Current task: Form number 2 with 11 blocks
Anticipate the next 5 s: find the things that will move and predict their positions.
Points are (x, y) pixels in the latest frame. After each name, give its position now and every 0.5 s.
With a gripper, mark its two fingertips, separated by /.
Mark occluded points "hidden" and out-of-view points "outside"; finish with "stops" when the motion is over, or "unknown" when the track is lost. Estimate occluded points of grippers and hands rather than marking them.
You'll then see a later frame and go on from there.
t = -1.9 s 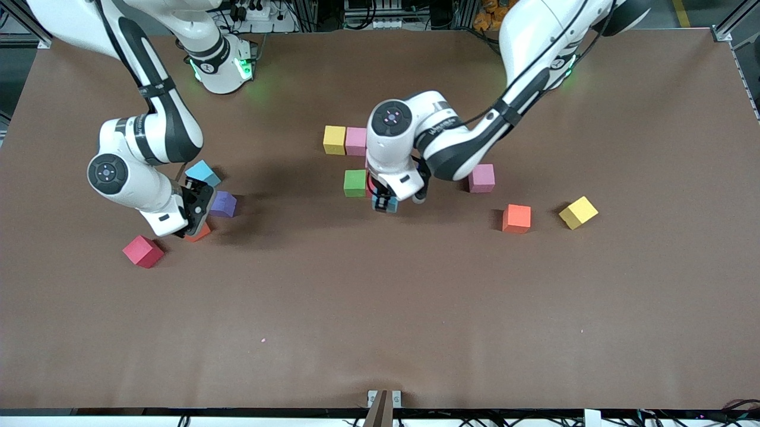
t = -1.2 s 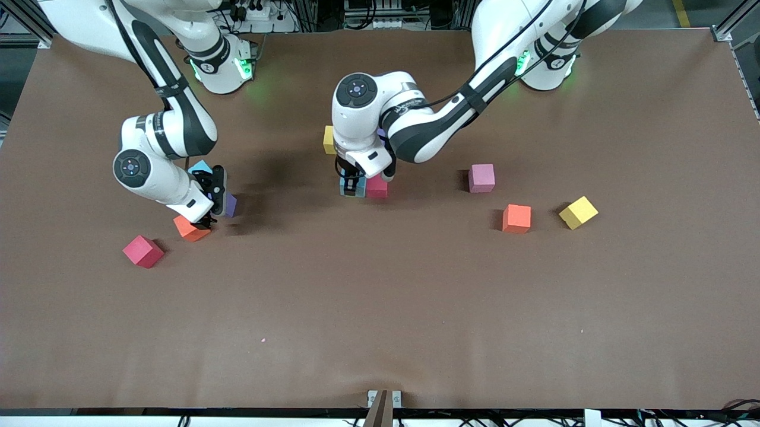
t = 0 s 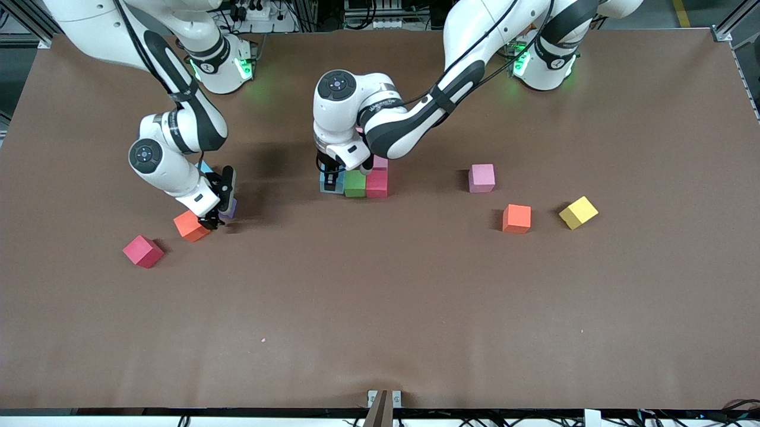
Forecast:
purple block: (222, 206) (222, 207) (222, 208) (219, 208) (218, 209) (218, 210) (222, 210) (239, 208) (272, 207) (305, 199) (317, 204)
robot's left gripper: (330, 188)/(331, 171) (327, 186)/(328, 170) (326, 184)/(328, 168) (328, 190)/(330, 174) (329, 190)/(330, 174) (330, 191)/(332, 175) (325, 194)/(327, 168) (342, 203)/(341, 174) (399, 215)/(393, 184) (458, 236)/(448, 205) (488, 228)/(481, 197)
robot's right gripper: (221, 223)/(225, 195) (222, 223)/(226, 195) (219, 222)/(223, 197) (218, 221)/(222, 203) (213, 220)/(218, 202) (214, 219)/(219, 202) (216, 219)/(222, 202) (232, 215)/(240, 198) (263, 212)/(278, 200) (304, 200)/(322, 195) (318, 203)/(336, 202)

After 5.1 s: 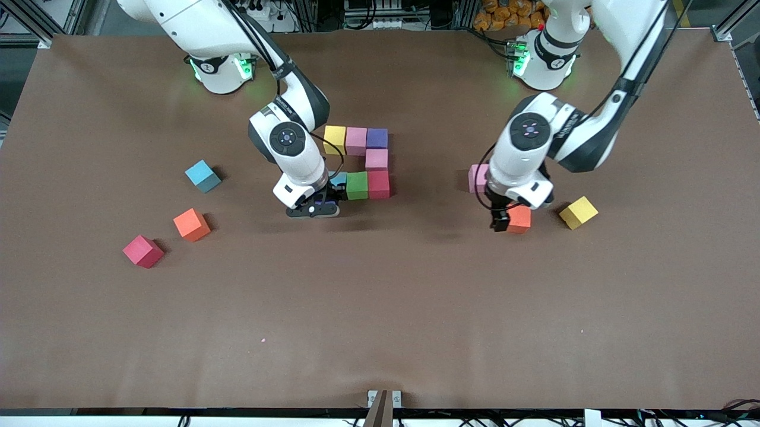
purple block: (318, 205) (322, 208) (326, 210) (329, 211) (331, 210) stops
orange block: (517, 218) (517, 218) (517, 218) (517, 218) (517, 218) (517, 218) (517, 218) (515, 225) (505, 233) (468, 244) (424, 249)
robot's left gripper: (493, 227)/(487, 196) (528, 228)/(526, 197) (518, 227)/(518, 196) (518, 229)/(518, 199) (520, 231)/(520, 201) (520, 233)/(520, 204) (518, 232)/(518, 203) (518, 231)/(518, 212) (507, 245)/(508, 226) (469, 254)/(477, 237) (416, 252)/(432, 242)
robot's right gripper: (318, 205)/(336, 203) (314, 206)/(332, 204) (315, 208)/(333, 206) (321, 211)/(338, 209) (325, 210)/(343, 209) (325, 210)/(344, 209) (320, 212)/(350, 210) (286, 218)/(319, 215) (225, 225)/(258, 217) (186, 236)/(217, 223) (166, 238)/(195, 221)

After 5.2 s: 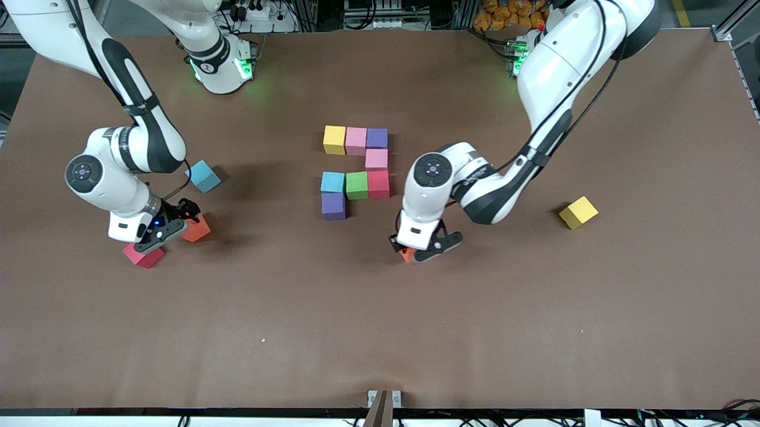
orange block: (194, 227) (194, 227) (202, 229) (245, 233) (291, 237) (331, 241) (335, 238) (336, 234) stops
orange block: (411, 249) (388, 249) (416, 264) (433, 267) (448, 269) (460, 270) stops
robot's left gripper: (403, 251)/(420, 242) (382, 250)/(399, 242) (411, 269)/(426, 257) (440, 281)/(449, 263) (459, 285)/(463, 266) (460, 283)/(462, 263) stops
robot's right gripper: (167, 238)/(196, 221) (177, 235)/(204, 219) (192, 234)/(208, 223) (235, 241)/(253, 232) (288, 243)/(307, 238) (319, 241)/(338, 239) (325, 239)/(343, 236) (327, 233)/(345, 231) (324, 232)/(342, 230) (323, 231)/(341, 229) (313, 232)/(342, 230)

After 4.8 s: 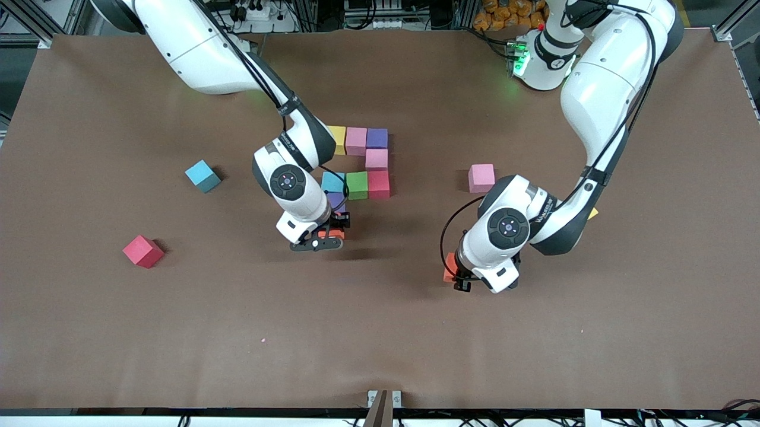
orange block: (456, 268) (456, 268) (450, 266) (420, 253) (386, 239) (363, 232) (358, 230) stops
robot's left gripper: (457, 280)/(458, 261) (456, 281)/(458, 261) (454, 279)/(455, 259) (417, 260)/(416, 241) (385, 246)/(382, 228) (362, 239)/(360, 221) (356, 236)/(355, 219) (359, 239)/(358, 222) (357, 239)/(357, 222) (356, 243)/(356, 216) (356, 245)/(356, 217)
robot's right gripper: (321, 231)/(341, 229) (310, 235)/(341, 233) (261, 231)/(296, 229) (169, 201)/(210, 198) (68, 185)/(113, 182) (31, 167)/(80, 167) (12, 178)/(60, 177) (9, 182)/(56, 182) (16, 187)/(63, 187) stops

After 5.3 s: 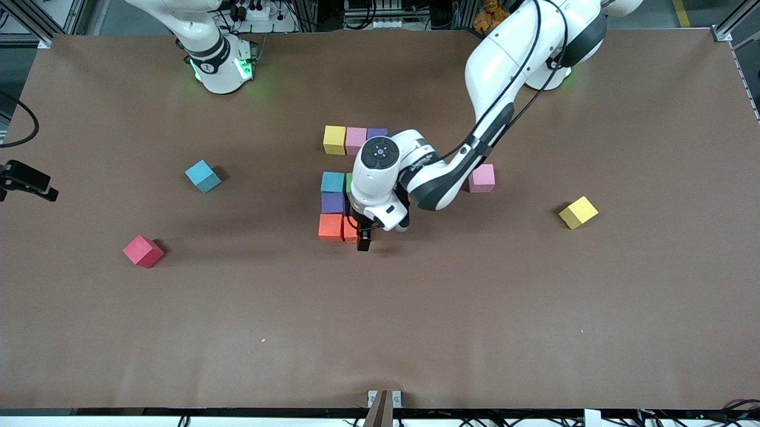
pink block: (481, 178) (481, 178) (481, 178) (481, 178) (481, 178) (481, 178) (481, 178) (480, 178) (476, 180) (459, 198) (435, 221)
robot's left gripper: (361, 247)/(361, 218) (392, 247)/(394, 217) (426, 226)/(435, 197) (448, 206)/(470, 185) (467, 197)/(496, 186) (468, 188)/(499, 182) (462, 184)/(492, 179) (463, 182)/(493, 178) (468, 181)/(486, 177) (454, 207)/(467, 194) (433, 233)/(439, 215)
robot's right gripper: (7, 197)/(54, 197) outside/(47, 204) outside/(44, 208) (4, 213)/(52, 214) (29, 221)/(76, 219) (45, 233)/(99, 228) (31, 227)/(79, 226) (24, 220)/(74, 218) (25, 210)/(79, 208) stops

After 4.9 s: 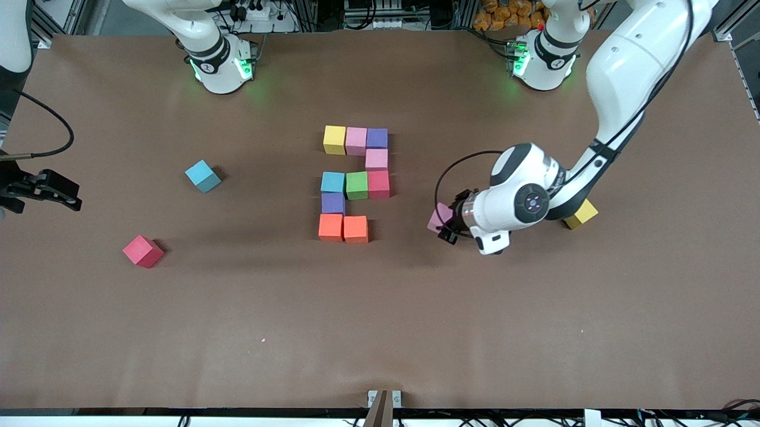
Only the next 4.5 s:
pink block: (442, 218) (416, 228) (393, 237) (384, 239) (380, 236) (376, 230) stops
robot's left gripper: (440, 229)/(447, 212) (412, 239)/(416, 220) (390, 247)/(391, 228) (384, 250)/(384, 231) (379, 245)/(379, 227) (375, 240)/(375, 222) (377, 242)/(377, 214) (385, 239)/(385, 208) (415, 248)/(415, 213) (465, 259)/(472, 223)

